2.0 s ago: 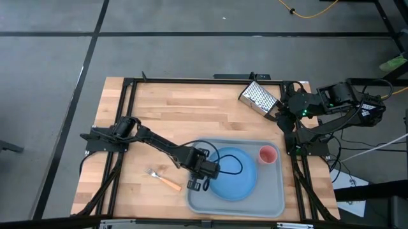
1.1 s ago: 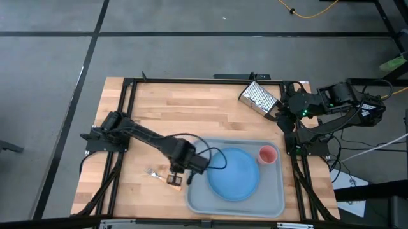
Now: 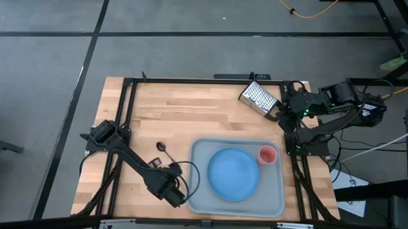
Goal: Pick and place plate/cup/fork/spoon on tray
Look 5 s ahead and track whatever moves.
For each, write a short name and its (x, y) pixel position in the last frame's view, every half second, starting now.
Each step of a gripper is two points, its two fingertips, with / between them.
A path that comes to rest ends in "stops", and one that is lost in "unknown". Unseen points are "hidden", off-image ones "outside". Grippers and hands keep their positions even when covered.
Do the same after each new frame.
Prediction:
dark metal spoon: (168, 155) (168, 155) (168, 155) (168, 155) hidden hidden (178, 143) (180, 142) (183, 141) stops
robot's left gripper: (167, 175)/(168, 177) (158, 181)/(159, 182) (164, 165)/(164, 167) (169, 145)/(170, 146) (165, 139)/(166, 140) (156, 145)/(156, 145) (164, 135)/(164, 135) (178, 125)/(178, 125) (177, 140)/(177, 140) (175, 154)/(175, 154) (184, 155)/(184, 155)

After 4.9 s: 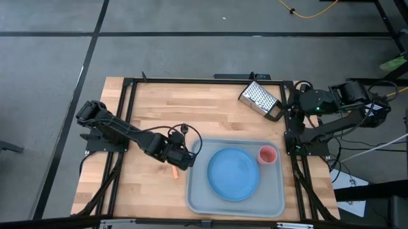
fork with orange handle: (172, 158) hidden hidden (172, 158) (172, 158) (172, 158) (178, 158) (190, 163) (198, 171) (198, 174) (198, 174)
robot's left gripper: (184, 155)/(184, 155) (184, 159)/(185, 160) (173, 158)/(178, 159) (173, 159)/(178, 159) (172, 159)/(177, 159) (169, 162)/(174, 162) (172, 161)/(173, 161) (195, 162)/(196, 162) (199, 174)/(200, 174) (197, 175)/(200, 175) (192, 162)/(196, 163)

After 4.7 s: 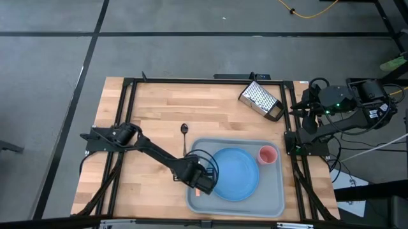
robot's left gripper: (197, 174)/(200, 174) (184, 149)/(187, 149) (185, 135)/(188, 136) (181, 143)/(183, 144) (189, 133)/(191, 133) (187, 141)/(189, 141) (187, 141)/(189, 141) (187, 142)/(189, 141) (187, 141)/(189, 141) stops

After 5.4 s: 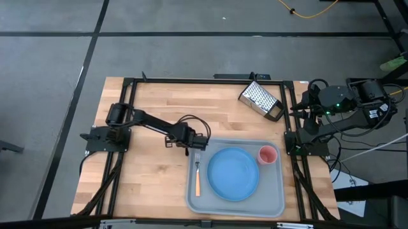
dark metal spoon: (185, 139) (184, 140) (182, 141) hidden (203, 172) stops
robot's left gripper: (185, 140)/(187, 140) (184, 142)/(186, 142) (184, 141)/(184, 141) (194, 153)/(194, 153) (200, 168)/(200, 168) (205, 173)/(205, 173) (205, 174)/(206, 174) (206, 174)/(207, 174) (201, 170)/(202, 170) (202, 149)/(202, 149) (186, 157)/(186, 157)

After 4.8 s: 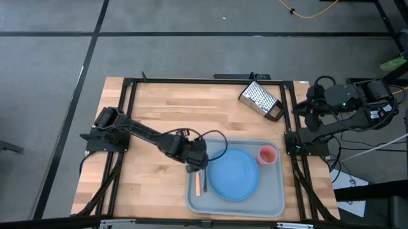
robot's left gripper: (195, 148)/(195, 148) (176, 161)/(176, 162) (164, 145)/(164, 146) (166, 144)/(166, 145) (166, 146)/(166, 147) (164, 139)/(164, 139) stops
robot's right gripper: (292, 113)/(293, 108) (292, 113)/(293, 109) (298, 112)/(298, 108) (298, 128)/(295, 123) (285, 128)/(282, 124) (277, 129)/(275, 124) (275, 131)/(272, 126) (274, 129)/(272, 125) (261, 155)/(256, 151) (240, 172)/(240, 169) (239, 174)/(240, 172)

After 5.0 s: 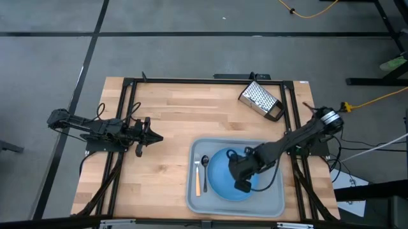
blue round plate: (233, 174) (233, 174) (233, 174) (234, 174) (239, 178) stops
robot's right gripper: (239, 174)/(240, 172) (248, 173)/(248, 173) (252, 182)/(252, 182) (255, 186)/(255, 186) (261, 191)/(261, 191) (251, 181)/(251, 180) (244, 169)/(245, 167) (255, 165)/(256, 164) (260, 162)/(260, 161) (263, 161)/(263, 160) (253, 145)/(253, 144)

